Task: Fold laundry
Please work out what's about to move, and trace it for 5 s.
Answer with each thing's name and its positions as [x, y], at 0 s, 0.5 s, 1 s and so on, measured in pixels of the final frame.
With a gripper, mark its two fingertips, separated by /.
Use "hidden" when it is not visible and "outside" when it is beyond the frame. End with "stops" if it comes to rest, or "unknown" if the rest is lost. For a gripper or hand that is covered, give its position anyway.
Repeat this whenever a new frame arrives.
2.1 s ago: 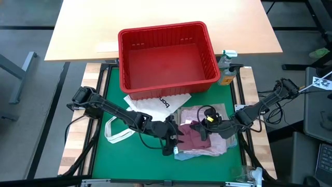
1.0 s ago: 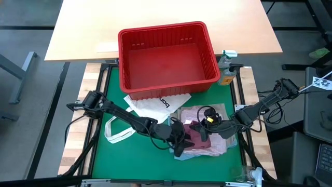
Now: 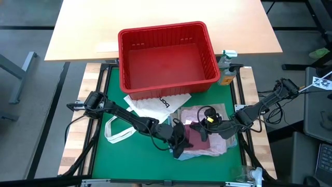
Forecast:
robot's left gripper: [193, 147]/[193, 147] [189, 146]/[189, 147] [189, 146]/[189, 146] [188, 144]/[189, 148] [185, 142]/[185, 146] [185, 145]/[185, 149] [176, 130]/[176, 134] [166, 134]/[166, 138] [169, 127]/[170, 131] [174, 126]/[174, 130] [176, 125]/[176, 129]
robot's right gripper: [190, 126]/[190, 126] [188, 127]/[188, 126] [187, 125]/[188, 125] [187, 124]/[187, 124] [186, 128]/[188, 125] [190, 130]/[191, 126] [192, 135]/[192, 131] stops

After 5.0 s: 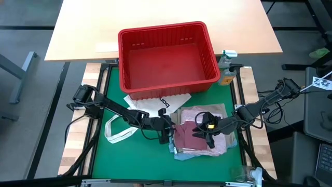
robot's left gripper: [176, 125]/[176, 129] [176, 128]/[176, 128] [177, 132]/[177, 132] [181, 133]/[181, 133] [184, 127]/[184, 127] [185, 125]/[185, 125] [188, 124]/[188, 124] [189, 123]/[189, 123] [198, 128]/[198, 128] [203, 130]/[203, 130] [203, 130]/[203, 130]
robot's right gripper: [192, 135]/[193, 131] [193, 136]/[193, 131] [195, 134]/[195, 129] [193, 135]/[194, 131] [193, 135]/[194, 131] [194, 134]/[195, 130] [194, 134]/[195, 129] [193, 136]/[194, 132] [193, 136]/[194, 132] [196, 138]/[196, 133] [198, 142]/[199, 138]

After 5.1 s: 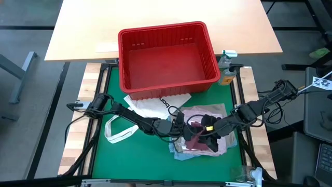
robot's left gripper: [203, 129]/[203, 129] [202, 129]/[202, 129] [202, 129]/[202, 129] [202, 129]/[202, 129] [202, 129]/[202, 129] [203, 134]/[203, 135] [203, 135]/[203, 138] [197, 140]/[197, 143] stops
robot's right gripper: [199, 143]/[199, 139] [196, 138]/[198, 136] [196, 136]/[198, 135] [194, 138]/[197, 136] [197, 139]/[197, 139] [199, 141]/[199, 141] [207, 135]/[207, 135] [208, 136]/[209, 135] [209, 137]/[209, 137] [209, 141]/[212, 138] [211, 141]/[214, 137]

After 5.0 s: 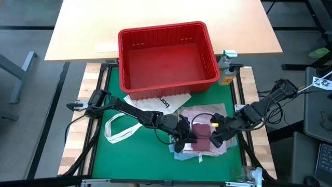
robot's left gripper: [197, 140]/[197, 143] [197, 145]/[196, 149] [194, 147]/[194, 150] [195, 145]/[195, 148] [203, 134]/[203, 138] [199, 125]/[199, 129] [197, 124]/[197, 128] [197, 121]/[198, 125] [193, 129]/[193, 134] [179, 135]/[180, 139] [174, 134]/[177, 141]
robot's right gripper: [211, 141]/[214, 137] [206, 146]/[207, 141] [203, 148]/[205, 143] [205, 148]/[207, 143] [207, 138]/[209, 133] [208, 130]/[210, 126] [209, 131]/[211, 126] [209, 135]/[212, 130] [214, 140]/[217, 134] [218, 137]/[221, 132] [221, 140]/[223, 135]

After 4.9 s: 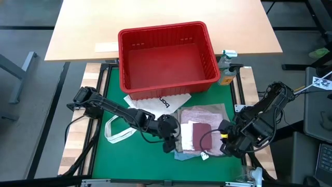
maroon cloth: [202, 137] [202, 137] [202, 137] [202, 137] [202, 137] [201, 137] [199, 137] [198, 138] [191, 141] [184, 144] [177, 147]
small white cloth: [193, 136] [193, 136] [193, 136] [193, 136] [193, 136] [192, 136] [191, 136] [189, 137] [182, 139] [174, 142] [168, 145]
light pink towel: [203, 132] [203, 132] [203, 132] [203, 132] [203, 132] [203, 132] [201, 133] [200, 133] [194, 136] [187, 139] [181, 142]
grey cloth: [202, 128] [202, 128] [202, 128] [202, 128] [202, 128] [201, 128] [199, 128] [198, 129] [193, 131] [187, 135] [183, 137]
light blue cloth: [201, 135] [201, 135] [201, 135] [201, 135] [201, 135] [200, 135] [199, 136] [197, 136] [192, 139] [186, 142] [181, 144]
robot's left gripper: [177, 133]/[179, 141] [165, 137]/[169, 143] [163, 138]/[167, 144] [162, 135]/[167, 139] [163, 130]/[168, 133] [169, 135]/[173, 138] [171, 135]/[174, 136] [169, 136]/[169, 136] [154, 142]/[154, 142] [149, 143]/[149, 143] [149, 142]/[150, 142]
robot's right gripper: [220, 139]/[223, 134] [221, 140]/[224, 135] [221, 140]/[226, 131] [221, 140]/[226, 131] [220, 139]/[225, 130] [220, 139]/[224, 130] [220, 140]/[224, 131] [222, 138]/[226, 129] [226, 133]/[232, 126] [222, 135]/[228, 129] [216, 140]/[222, 134]

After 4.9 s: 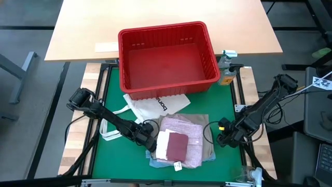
maroon cloth: [177, 147] [177, 147] [177, 147] [175, 150] [175, 150] [174, 149] [174, 150] [178, 149] [179, 149] [179, 144] [178, 137]
small white cloth: [168, 145] [168, 145] [168, 145] [166, 146] [166, 146] [165, 146] [164, 148] [167, 146] [168, 146] [169, 141] [168, 134]
light pink towel: [181, 142] [181, 142] [181, 142] [179, 145] [179, 145] [179, 144] [178, 145] [177, 145] [177, 144] [176, 139] [174, 133]
grey cloth: [183, 137] [183, 137] [183, 137] [181, 140] [181, 140] [179, 140] [178, 140] [177, 141] [177, 140] [176, 135] [175, 128]
light blue cloth: [181, 144] [181, 144] [181, 144] [178, 147] [178, 147] [177, 147] [176, 148] [174, 149] [175, 148] [174, 143] [173, 137]
robot's left gripper: [149, 142]/[149, 142] [150, 142]/[150, 143] [150, 143]/[150, 143] [150, 143]/[151, 143] [151, 143]/[151, 143] [151, 143]/[151, 143] [152, 145]/[152, 145] [156, 145]/[156, 145] [159, 145]/[159, 145] [161, 141]/[161, 141] [163, 135]/[163, 135]
robot's right gripper: [218, 139]/[223, 133] [215, 139]/[221, 135] [211, 140]/[216, 136] [202, 148]/[206, 142] [201, 146]/[205, 141] [195, 145]/[198, 141] [193, 142]/[193, 141] [189, 145]/[189, 144] [187, 142]/[187, 141] [186, 138]/[187, 137] [182, 131]/[182, 130]

